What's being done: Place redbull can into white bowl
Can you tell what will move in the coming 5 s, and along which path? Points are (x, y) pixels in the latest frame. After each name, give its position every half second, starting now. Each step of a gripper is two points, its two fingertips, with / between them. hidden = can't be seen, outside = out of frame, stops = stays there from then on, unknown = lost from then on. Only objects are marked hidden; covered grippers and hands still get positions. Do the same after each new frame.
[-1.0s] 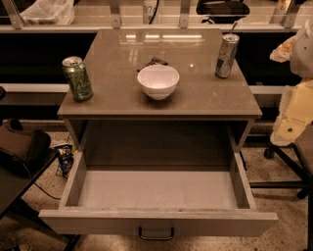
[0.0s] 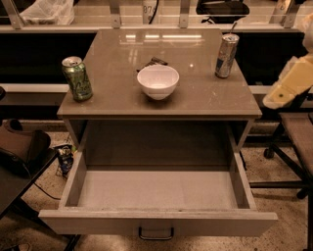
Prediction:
Red Bull can: (226, 56) (226, 56) (226, 56) (226, 56) (226, 56) (226, 56) (226, 56) (226, 56) (224, 57) (221, 56) (216, 42)
robot gripper: (268, 104)/(274, 90) (266, 93)/(270, 85) (263, 82)/(264, 78) (256, 73)/(258, 69) (240, 63)/(242, 59) (223, 56)/(229, 51) (213, 53)/(221, 48) (209, 54)/(221, 46) (214, 51)/(221, 46) (212, 50)/(219, 45) (206, 37)/(212, 32)

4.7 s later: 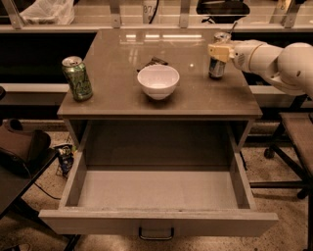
Red Bull can: (219, 55) (214, 36) (220, 16) (199, 35) (184, 45) (172, 50) (160, 55) (166, 56) (169, 60) (169, 63) (169, 62)
robot gripper: (210, 50)/(216, 45) (204, 30)/(210, 25) (207, 8)/(214, 5) (187, 28)/(194, 23) (172, 38)/(180, 33) (161, 44)/(168, 39) (150, 50)/(156, 44) (155, 51)/(162, 45) (157, 56)/(164, 50) (157, 60)/(164, 53) (157, 58)/(165, 52)

